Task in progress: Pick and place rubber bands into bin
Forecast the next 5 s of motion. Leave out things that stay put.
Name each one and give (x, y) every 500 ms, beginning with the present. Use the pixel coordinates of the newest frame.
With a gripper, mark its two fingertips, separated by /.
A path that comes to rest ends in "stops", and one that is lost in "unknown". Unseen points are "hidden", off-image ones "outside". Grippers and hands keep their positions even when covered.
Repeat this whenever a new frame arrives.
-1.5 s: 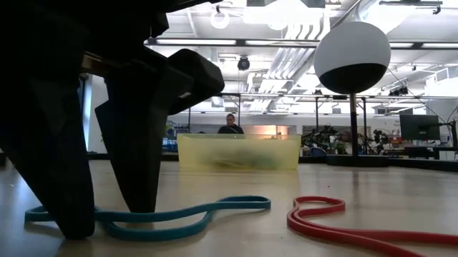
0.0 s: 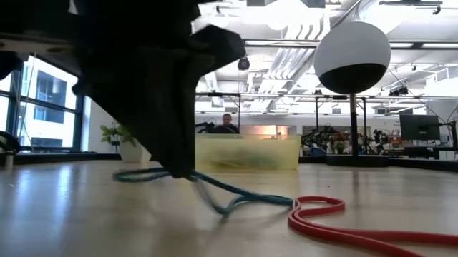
blue rubber band: (206, 190) (225, 141) (243, 91) (253, 92) (262, 106) (260, 120) (251, 135) hidden hidden hidden hidden
robot's left gripper: (185, 145)/(185, 145) (220, 101)/(220, 101) (236, 44)/(236, 44) (237, 54)/(237, 54) (245, 74)/(245, 74) (257, 94)/(257, 94) (247, 106)/(247, 106) (244, 108)/(241, 109) (245, 92)/(232, 89) outside/(186, 2) outside
robot's right gripper: outside outside outside outside outside outside outside outside (457, 23)/(431, 27) (431, 80)/(411, 77) (390, 101)/(366, 100)

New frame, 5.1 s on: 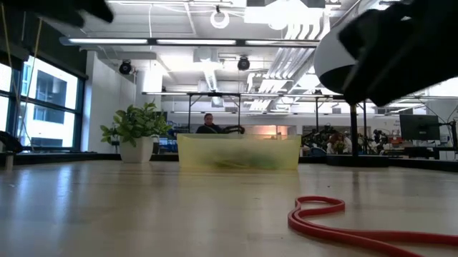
red rubber band: (362, 228) (362, 228) (362, 228) (362, 228) (363, 228) (364, 228) (365, 228) (359, 213) (344, 197) (300, 167) (264, 127)
robot's left gripper: outside (81, 31)/(54, 36) (85, 26)/(61, 31) (83, 28)/(60, 33) (85, 29)/(62, 34) (85, 30)/(62, 34) stops
robot's right gripper: (376, 99)/(350, 101) (325, 128)/(308, 137) (307, 140)/(284, 145) (313, 176)/(292, 174) (318, 220)/(295, 212) (327, 245)/(317, 239) (313, 217)/(313, 217) (296, 159)/(295, 159) (281, 147)/(281, 147) (269, 121)/(269, 121) (259, 69)/(259, 69)

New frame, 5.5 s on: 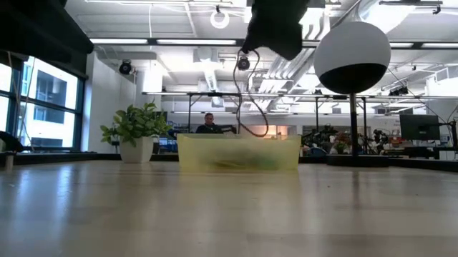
red rubber band: (250, 94) (244, 113) (238, 121) (231, 129) (226, 136) (226, 138) (226, 140) hidden hidden hidden hidden
robot's left gripper: (90, 30)/(71, 36) (92, 31)/(74, 38) (94, 30)/(78, 38) (93, 32)/(78, 40) (92, 38)/(78, 47) (92, 38)/(78, 47) (92, 38)/(78, 46) (102, 24)/(92, 33) outside/(127, 5) (156, 24)/(162, 32) outside/(256, 4)
robot's right gripper: (246, 48)/(246, 48) (245, 73)/(245, 73) (230, 85)/(230, 85) (232, 98)/(232, 98) (229, 108)/(229, 108) (232, 113)/(232, 113) (236, 117)/(237, 117) (224, 114)/(228, 115) (251, 96)/(254, 96) (296, 50)/(293, 55) (303, 43)/(297, 48)

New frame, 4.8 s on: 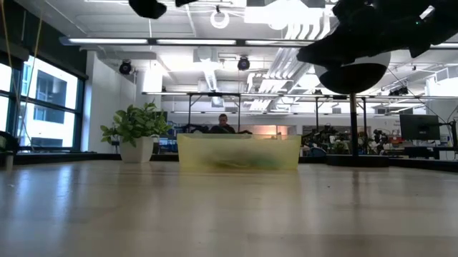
robot's left gripper: outside (234, 21)/(229, 26) (147, 16)/(144, 20) (134, 23)/(129, 26) (132, 33)/(126, 37) (117, 32)/(110, 35) (119, 51)/(110, 55) (120, 59)/(111, 64) stops
robot's right gripper: (298, 51)/(294, 56) (322, 48)/(317, 52) (349, 43)/(343, 48) (349, 43)/(343, 49) (349, 51)/(343, 56) (360, 46)/(353, 51) (355, 68)/(351, 72) stops

